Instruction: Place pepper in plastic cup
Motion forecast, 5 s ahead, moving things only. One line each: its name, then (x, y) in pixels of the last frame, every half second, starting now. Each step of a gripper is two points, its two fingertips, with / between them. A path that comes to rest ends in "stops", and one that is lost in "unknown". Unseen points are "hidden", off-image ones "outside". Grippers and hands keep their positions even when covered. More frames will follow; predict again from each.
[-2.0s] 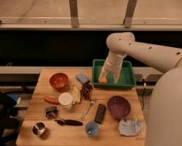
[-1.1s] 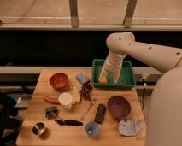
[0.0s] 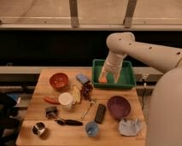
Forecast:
robot's right gripper: (102, 80)/(117, 83) (96, 77)/(112, 78) (76, 78)/(90, 74) (56, 85)/(70, 78) (56, 85)/(70, 78) (48, 89)/(61, 80) (40, 98)/(52, 89) (39, 102)/(50, 93) (39, 104)/(51, 94) (43, 106)/(54, 97) (46, 106)/(56, 97)

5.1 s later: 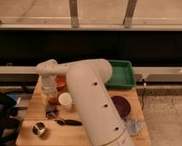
red chili pepper: (54, 101) (54, 103) (54, 102) (54, 100) (56, 92) (58, 85) (64, 81) (77, 89) (83, 104) (81, 114) (81, 114)
robot's right gripper: (46, 105)/(56, 97) (49, 102)/(52, 100) (50, 101)/(51, 100) (49, 98)/(50, 97) (49, 92)/(50, 91) (54, 79)/(55, 78) (63, 76)/(64, 76) (75, 82)/(76, 82) (82, 97)/(83, 97) (80, 107)/(82, 106) (80, 107)/(82, 106)

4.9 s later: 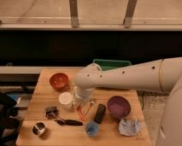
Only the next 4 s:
red chili pepper: (81, 114) (82, 113) (89, 117) (96, 126) (96, 132) (94, 133) (92, 133) (93, 134) (99, 135)
blue plastic cup: (92, 129) (92, 129) (92, 129) (92, 129) (91, 130) (89, 132) (87, 132) stops
robot's right gripper: (80, 107)/(82, 106) (81, 106)/(82, 106) (88, 109)/(90, 109) (97, 118)/(98, 118) (91, 124)/(103, 126) (89, 124)/(104, 127) (81, 125)/(96, 126) (77, 124)/(93, 125) (77, 124)/(94, 125)

